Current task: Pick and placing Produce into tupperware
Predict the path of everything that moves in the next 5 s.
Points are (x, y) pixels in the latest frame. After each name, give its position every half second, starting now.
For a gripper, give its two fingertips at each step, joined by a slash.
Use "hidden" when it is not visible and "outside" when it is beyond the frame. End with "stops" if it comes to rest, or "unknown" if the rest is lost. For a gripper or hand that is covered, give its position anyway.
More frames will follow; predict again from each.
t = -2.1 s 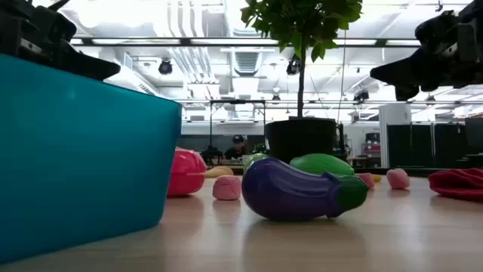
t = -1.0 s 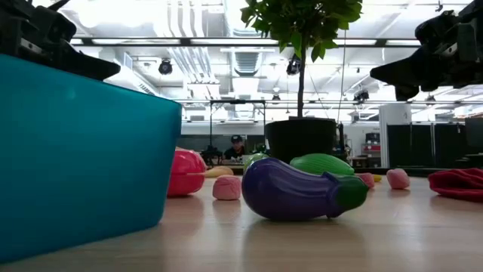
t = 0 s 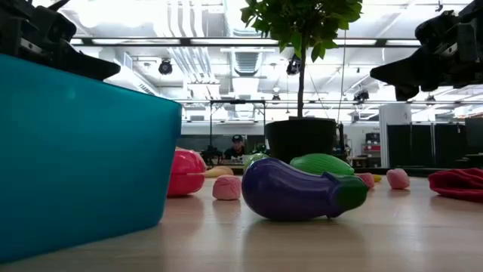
robot's left gripper: (113, 66)/(113, 66) (113, 66)/(113, 66) (113, 66)/(113, 66) (114, 60)/(114, 60) (115, 49)/(115, 49) (142, 21)/(139, 16) (164, 13)/(166, 11) outside outside outside outside
robot's right gripper: (369, 76)/(369, 76) (369, 76)/(369, 76) (369, 76)/(369, 76) (369, 73)/(369, 73) (369, 52)/(369, 52) (362, 7)/(357, 20) (355, 52)/(357, 58) (372, 89)/(376, 91) (381, 60)/(382, 67) (374, 86)/(378, 92) (376, 132)/(380, 135)

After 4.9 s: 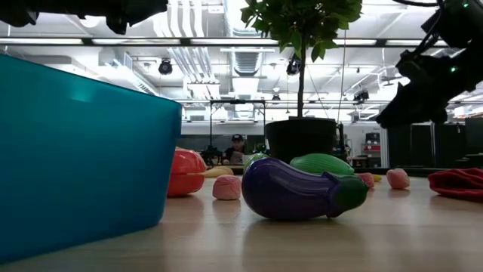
yellow toy vegetable: (369, 178) (369, 178) (369, 178) (369, 178) (368, 176) (364, 170) (360, 164) (356, 138) (353, 107) hidden hidden
robot's left gripper: outside (162, 1)/outside (168, 9)/(169, 4) (170, 13)/(172, 8) (169, 15)/(170, 10) (169, 15)/(170, 10) (169, 15)/(170, 10) (169, 14)/(170, 10) (168, 13)/(169, 8) stops
robot's right gripper: (376, 125)/(380, 128) (373, 152)/(377, 154) (373, 171)/(379, 170) (365, 183)/(372, 181) (362, 186)/(369, 183) (366, 186)/(367, 186) (364, 179)/(364, 179) (354, 141)/(354, 141) (358, 99)/(358, 99) (390, 24)/(390, 24) outside

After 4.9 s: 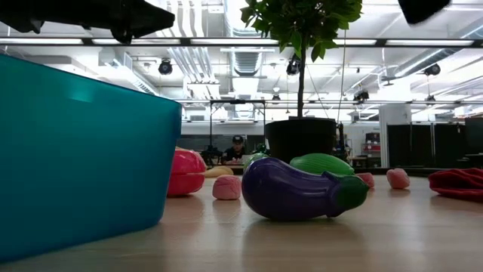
robot's left gripper: (168, 12)/(169, 7) (162, 5)/outside (149, 1)/outside (140, 5)/outside (135, 2)/outside (136, 4)/outside stops
robot's right gripper: outside outside outside outside (99, 59)/(101, 59) (145, 46)/(165, 49) outside outside outside (415, 12)/(405, 31) (404, 106)/(409, 111)

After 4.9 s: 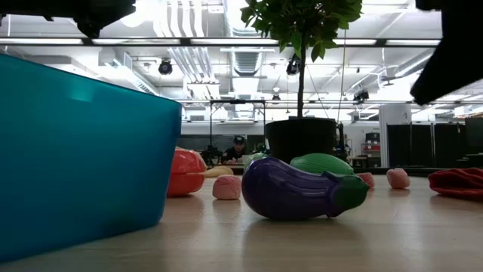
small pink toy produce: (398, 179) (398, 179) (398, 179) (398, 179) (398, 175) (388, 157) (379, 139) (379, 103) (387, 54) (384, 0) hidden
robot's right gripper: (409, 99)/(413, 105) (378, 132)/(395, 135) (374, 146)/(396, 150) (382, 174)/(407, 175) (385, 186)/(408, 185) (394, 186)/(401, 186) (375, 159)/(380, 159) (360, 124)/(364, 125) (376, 86)/(374, 89) (371, 1)/(365, 14) outside

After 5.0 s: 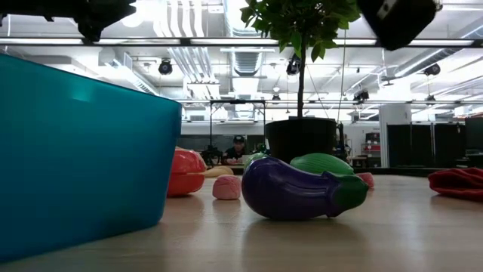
small pink toy produce: hidden hidden (134, 37) (133, 59) (139, 70) hidden hidden hidden hidden hidden hidden
robot's right gripper: outside (146, 29)/(157, 40) (111, 27)/(125, 38) (112, 63)/(126, 72) (119, 93)/(132, 99) (119, 109)/(132, 115) (111, 100)/(135, 111) (104, 64)/(127, 76) (236, 38)/(243, 43) (392, 32)/(390, 39) (400, 67)/(395, 73)

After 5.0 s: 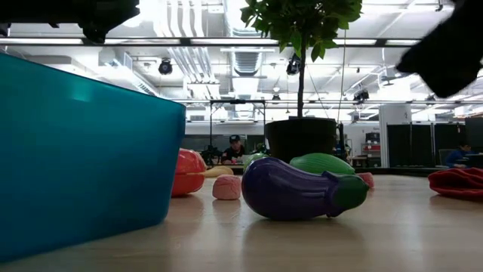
small pink toy produce: (363, 181) (363, 181) (363, 181) (363, 181) hidden hidden hidden (293, 107) (232, 90) (170, 73) (134, 63)
robot's right gripper: (400, 67)/(395, 73) (361, 143)/(363, 149) (359, 177)/(367, 176) (357, 190)/(365, 188) (358, 190)/(363, 188) (355, 183)/(357, 183) (324, 143)/(326, 143) (312, 99)/(312, 102) (292, 37)/(291, 44) (186, 19)/(188, 29) (121, 74)/(128, 80)

